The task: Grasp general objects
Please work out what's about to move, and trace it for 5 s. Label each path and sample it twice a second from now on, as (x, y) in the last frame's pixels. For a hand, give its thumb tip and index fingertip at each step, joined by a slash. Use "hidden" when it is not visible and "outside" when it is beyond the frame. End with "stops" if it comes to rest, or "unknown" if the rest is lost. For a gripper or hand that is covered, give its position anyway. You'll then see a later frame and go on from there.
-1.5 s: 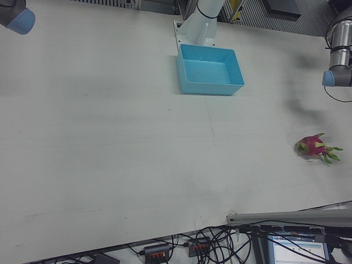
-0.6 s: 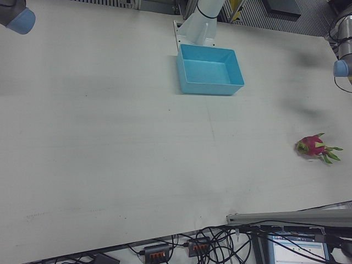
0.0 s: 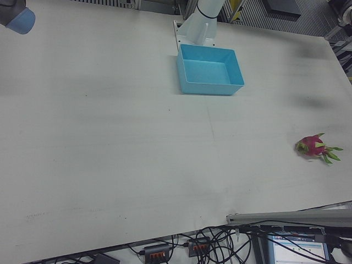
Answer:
robot hand: outside outside outside outside (329, 113)/(350, 146) (324, 119)/(346, 152) (318, 124)/(341, 157) (311, 128)/(332, 161) (303, 130)/(322, 163) (301, 132)/(318, 164) (301, 133)/(315, 162)

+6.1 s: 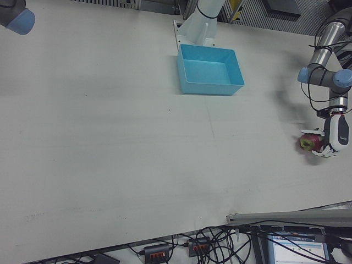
pink dragon fruit: (316, 143) (314, 144) (313, 145) (313, 145) (313, 145) (313, 145) (313, 145) (312, 146) (311, 146) (310, 147) (307, 147)
robot hand: (301, 131)/(312, 152) (307, 127)/(324, 150) (311, 125)/(331, 148) (309, 126)/(327, 150) (307, 127)/(324, 151) (305, 129)/(322, 155) (304, 131)/(322, 159) (302, 133)/(321, 163) (300, 134)/(319, 163) (298, 134)/(316, 164) (293, 134)/(310, 161)

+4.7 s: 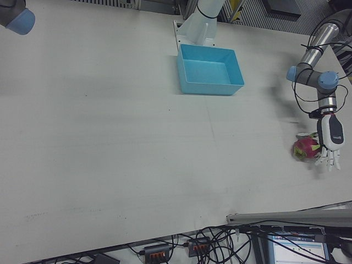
pink dragon fruit: (310, 147) (305, 146) (306, 145) (312, 142) (318, 138) (325, 131) (332, 125) (309, 112) (283, 98) (260, 86) (259, 78)
robot hand: (298, 135)/(316, 164) (291, 134)/(308, 159) (291, 133)/(308, 155) (296, 132)/(314, 152) (303, 126)/(319, 148) (310, 118)/(323, 143) (316, 110)/(326, 138) (300, 98)/(303, 124) (279, 84)/(276, 109) (262, 72)/(254, 96) (261, 67)/(252, 88)

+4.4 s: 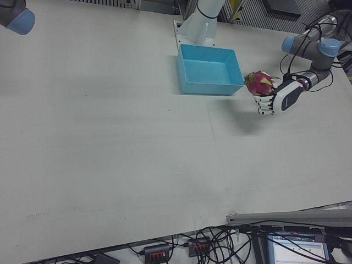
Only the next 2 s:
pink dragon fruit: (261, 87) (259, 79) (256, 73) (251, 68) (246, 63)
robot hand: (262, 73)/(254, 97) (261, 68)/(253, 89) (258, 64)/(249, 82) (253, 61)/(242, 76) (248, 57)/(236, 71)

